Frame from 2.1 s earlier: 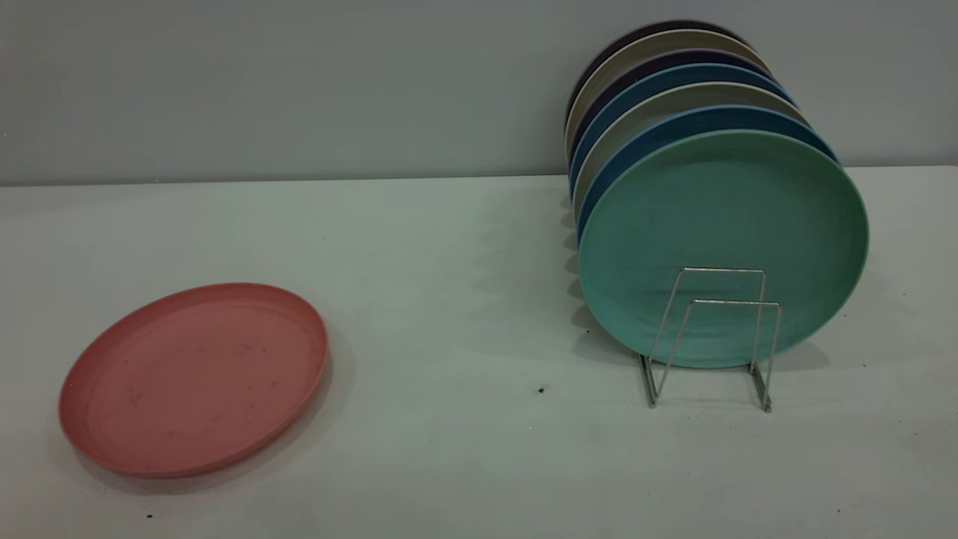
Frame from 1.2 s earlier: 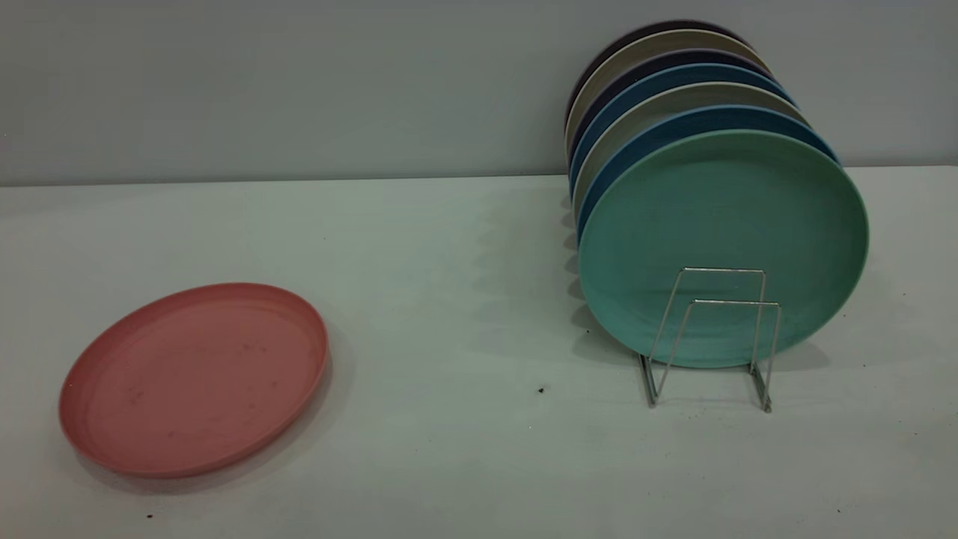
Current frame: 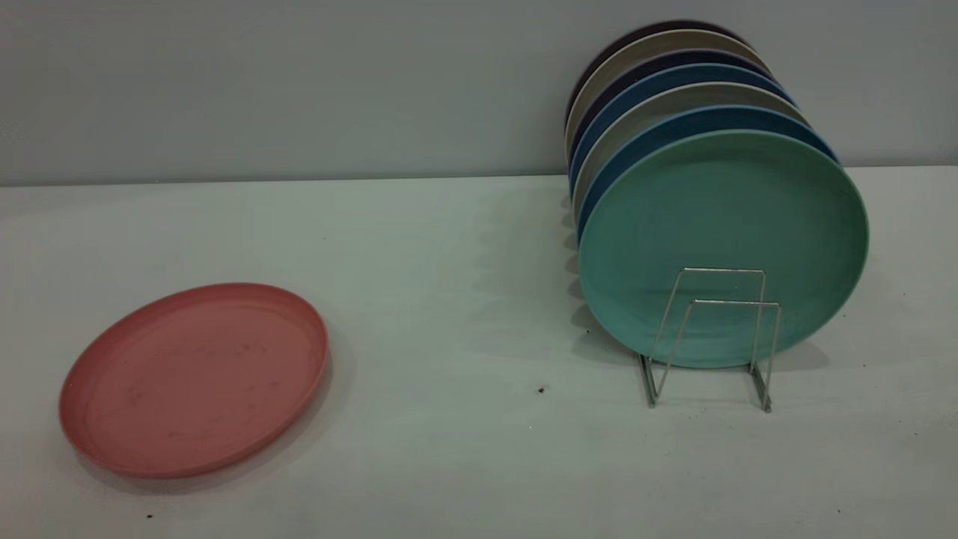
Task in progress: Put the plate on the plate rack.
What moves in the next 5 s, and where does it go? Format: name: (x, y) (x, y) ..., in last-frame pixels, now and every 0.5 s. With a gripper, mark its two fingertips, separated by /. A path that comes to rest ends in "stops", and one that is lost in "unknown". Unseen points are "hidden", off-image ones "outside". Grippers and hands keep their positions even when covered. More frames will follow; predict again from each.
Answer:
robot's left gripper: outside outside outside outside outside outside outside outside (24, 434)/(50, 397) (39, 435)/(65, 392) (64, 446)/(89, 403)

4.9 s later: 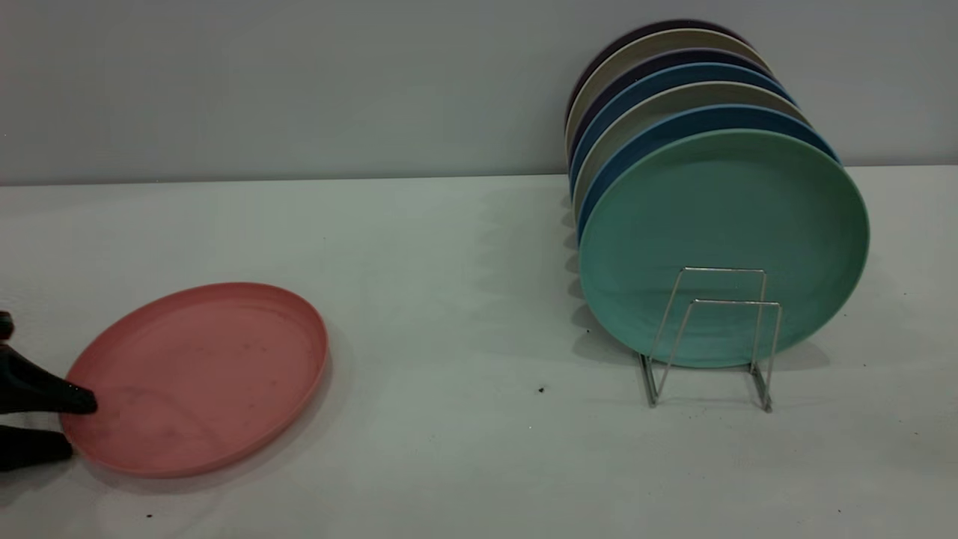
pink plate: (195, 379) (197, 378) (209, 360) (256, 343) (382, 385) (486, 394) (498, 384) (485, 371) (451, 328) (448, 290) (464, 278)
robot's left gripper: (57, 442)/(82, 400) (75, 435)/(90, 408) (86, 423)/(87, 422) (147, 376)/(148, 376) (265, 374)/(266, 374) (358, 373)/(359, 373) (365, 353)/(366, 353) (365, 351)/(366, 351) (314, 307)/(315, 307) (318, 277)/(318, 277) (328, 262)/(329, 262)
robot's right gripper: outside outside outside outside (806, 299)/(840, 317) (731, 341)/(762, 363) (704, 337)/(735, 358) (704, 337)/(735, 358) (704, 337)/(735, 358) (701, 332)/(731, 354) (688, 286)/(716, 311)

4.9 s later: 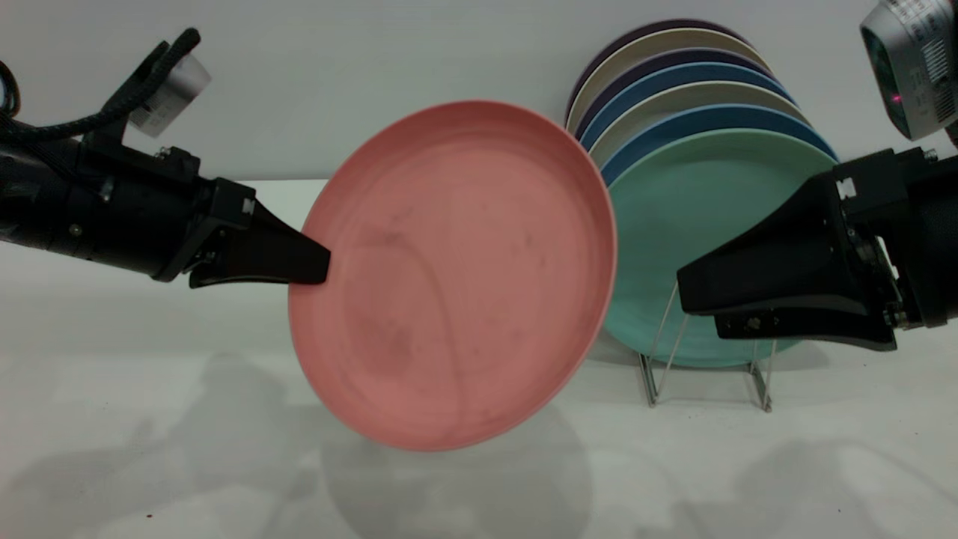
pink plate: (452, 275) (525, 290) (614, 313) (638, 316) (661, 338) (708, 229) (773, 162) (771, 133) (766, 176) (755, 210) (735, 290)
robot's left gripper: (322, 265)/(323, 265) (383, 274)/(384, 274) (446, 287)/(447, 287) (455, 280)/(459, 279) (313, 237)/(336, 210) (242, 274)/(267, 246) (239, 277)/(264, 250) (233, 280)/(260, 255) stops
robot's right gripper: (689, 291)/(716, 315) (684, 270)/(710, 295) (684, 267)/(709, 292) (708, 294)/(717, 300) (724, 309)/(733, 310) (759, 190)/(766, 182) (823, 99)/(827, 83) (804, 84)/(808, 69) (796, 131)/(798, 117) (795, 131)/(798, 115) (788, 134)/(797, 100)

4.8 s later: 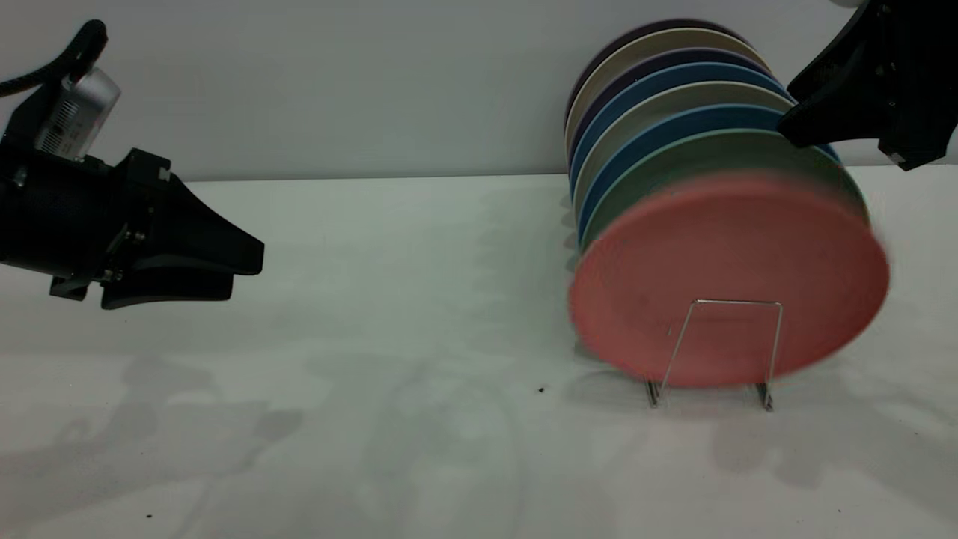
pink plate: (729, 281) (748, 307) stops
robot's left gripper: (230, 282)/(258, 257) (222, 286)/(252, 261) (211, 292)/(243, 268) (142, 327)/(184, 311) outside outside outside outside outside outside outside
robot's right gripper: (789, 133)/(797, 102) (772, 102)/(788, 73) (756, 101)/(780, 89) (828, 148)/(858, 152) outside outside outside outside outside outside outside

